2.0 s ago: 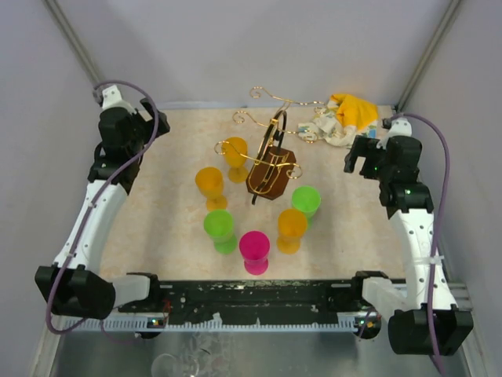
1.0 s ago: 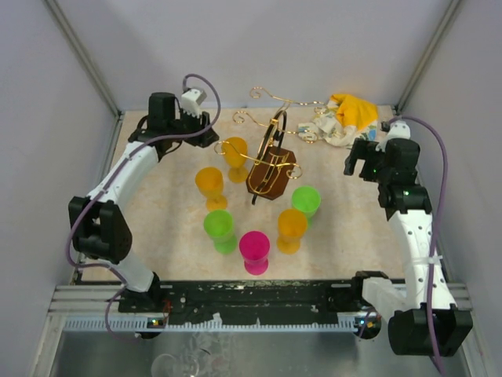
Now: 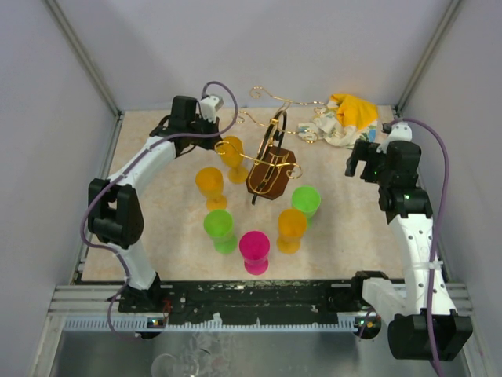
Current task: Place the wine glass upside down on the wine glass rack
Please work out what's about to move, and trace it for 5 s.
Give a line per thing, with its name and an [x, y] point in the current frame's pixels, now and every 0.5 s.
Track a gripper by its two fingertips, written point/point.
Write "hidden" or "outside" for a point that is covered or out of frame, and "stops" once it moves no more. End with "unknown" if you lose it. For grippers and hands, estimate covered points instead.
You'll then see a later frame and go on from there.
orange plastic wine glass: [233, 157] [189, 115] [201, 95] [248, 108] [256, 117] [260, 122] [261, 124] [258, 128] [266, 118] [298, 87] [334, 116]
robot's left gripper: [223, 143]/[223, 143] [175, 107]/[175, 107] [180, 91]/[180, 91] [227, 115]/[227, 115] [240, 129]/[240, 129] [247, 135]/[247, 135] [249, 137]/[249, 137] [247, 144]/[247, 144] [228, 141]/[255, 154] [200, 122]/[237, 132] [183, 88]/[219, 96]
robot's right gripper: [349, 161]/[380, 165] [342, 161]/[371, 167] [326, 129]/[344, 140] [286, 108]/[295, 116] [274, 96]/[280, 105] [262, 100]/[268, 109] [256, 105]/[259, 111] [256, 108]/[256, 110] [258, 99]/[258, 100] [303, 61]/[305, 61] [352, 91]/[355, 91]

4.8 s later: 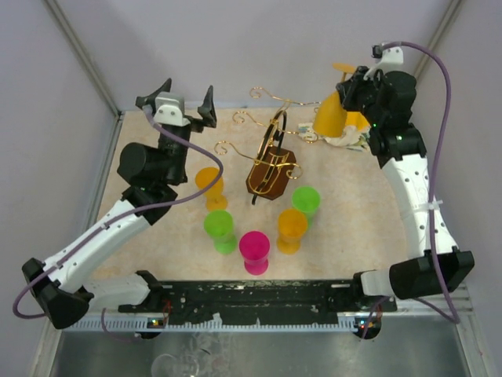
orange plastic wine glass: [333, 106] [337, 138] [330, 145] [321, 143] [315, 143] [312, 139] [310, 134] [310, 129] [312, 128] [319, 131] [320, 137]
robot's left gripper: [174, 79]/[212, 86] [188, 100]/[221, 106] [187, 105]/[219, 110] [183, 109]/[215, 113] [180, 110]/[212, 113] [179, 109]/[211, 113] [180, 110]/[212, 113] stops
robot's right gripper: [339, 84]/[342, 84] [348, 121]/[351, 120] [331, 124]/[334, 123] [321, 129]/[324, 128] [318, 129]/[320, 128] [313, 128]/[315, 128] [312, 123]/[314, 122] [311, 116]/[313, 115] [313, 116]/[315, 115] [321, 118]/[323, 117] [320, 124]/[322, 123]

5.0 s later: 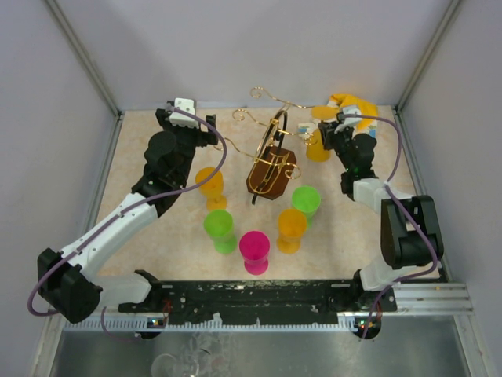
green plastic wine glass: [305, 206] [305, 206] [305, 206] [305, 206] [305, 206] [305, 206] [305, 206] [318, 199] [350, 153] [362, 106] [300, 105]
robot's left gripper: [183, 111]/[214, 115] [185, 112]/[216, 116] [183, 115]/[213, 116] [177, 125]/[207, 120] [175, 138]/[205, 134] [181, 137]/[210, 134] [183, 136]/[212, 134] [190, 127]/[219, 126] [204, 111]/[228, 99] [220, 108]/[229, 83] [227, 109]/[229, 85]
robot's right gripper: [321, 123]/[323, 123] [314, 128]/[319, 126] [321, 138]/[343, 133] [337, 148]/[367, 151] [328, 166]/[351, 166] [308, 189]/[327, 188] [314, 193]/[329, 193] [330, 196]/[331, 196] [372, 150]/[372, 150] [384, 104]/[384, 104] [299, 100]/[299, 100]

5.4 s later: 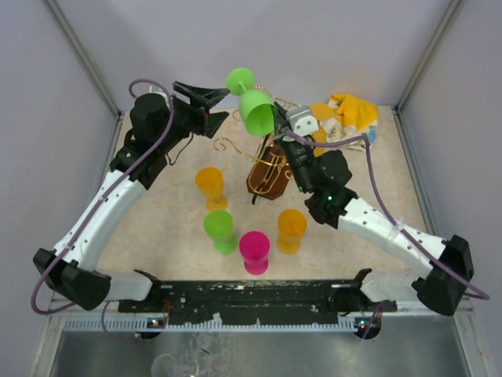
green plastic wine glass: [253, 104] [241, 111] [229, 119] [226, 123] [227, 122] [229, 120] [216, 114] [200, 104] [196, 102] [202, 107] [216, 112]
robot's left gripper: [226, 111]/[226, 89] [225, 113]/[225, 93] [222, 112]/[222, 96] [222, 111]/[222, 100] [222, 106]/[222, 103] [222, 103]/[222, 100] [212, 96]/[213, 94] [179, 77]/[180, 76] [187, 77]/[189, 77] [202, 88]/[203, 89] [221, 100]/[222, 101]
robot's right gripper: [273, 102]/[274, 102] [261, 107]/[261, 107] [247, 117]/[248, 117] [245, 121]/[245, 120] [246, 120]/[246, 120] [247, 124]/[249, 123] [247, 130]/[261, 123] [269, 133]/[295, 125] [290, 143]/[321, 131] [295, 150]/[326, 139] [293, 151]/[323, 140]

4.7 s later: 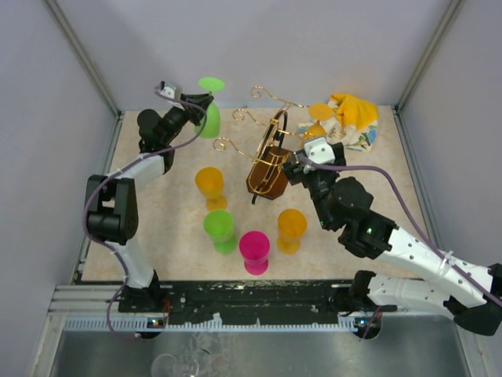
green plastic wine glass: [209, 112] [220, 112] [229, 114] [233, 118] [241, 117] [248, 117] [254, 116] [257, 112] [256, 109] [248, 115] [252, 120]
robot's left gripper: [210, 95]/[212, 96] [225, 98]/[226, 99] [235, 104]/[235, 105] [238, 106]/[238, 108] [246, 105]/[247, 106] [254, 107]/[255, 108] [261, 104]/[262, 105] [262, 100]/[263, 101] [258, 96]/[258, 97] [249, 102]/[249, 103] [255, 108]/[255, 110]
robot's right gripper: [292, 151]/[322, 140] [293, 150]/[323, 139] [294, 150]/[323, 140] [289, 152]/[318, 141] [284, 154]/[319, 140] [282, 154]/[316, 140] [284, 149]/[320, 136] stops

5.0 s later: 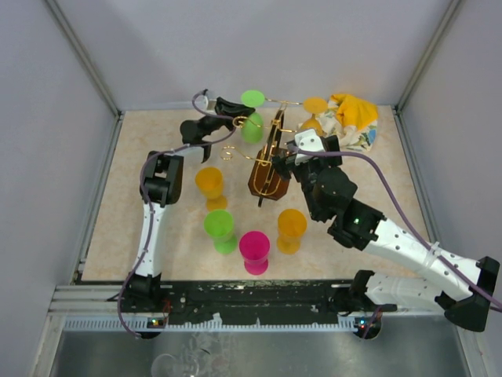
orange plastic wine glass: [291, 230] [291, 230] [291, 230] [291, 230] [291, 230] [291, 230] [291, 230] [296, 233] [320, 215] [342, 166] [309, 106]
robot's left gripper: [255, 109]/[255, 110] [250, 110]/[254, 120] [223, 106]/[230, 115] [199, 89]/[211, 97] [196, 103]/[211, 106] [188, 114]/[204, 116] [190, 117]/[207, 119] [192, 118]/[209, 119] [197, 106]/[214, 107] [197, 106]/[215, 106] [193, 84]/[211, 77]
robot's right gripper: [285, 149]/[321, 136] [284, 150]/[320, 138] [284, 152]/[319, 140] [290, 156]/[326, 144] [289, 163]/[323, 151] [296, 195]/[326, 186] [296, 226]/[318, 220] [308, 226]/[309, 226] [341, 217]/[341, 217] [376, 167]/[377, 167] [338, 100]/[339, 100]

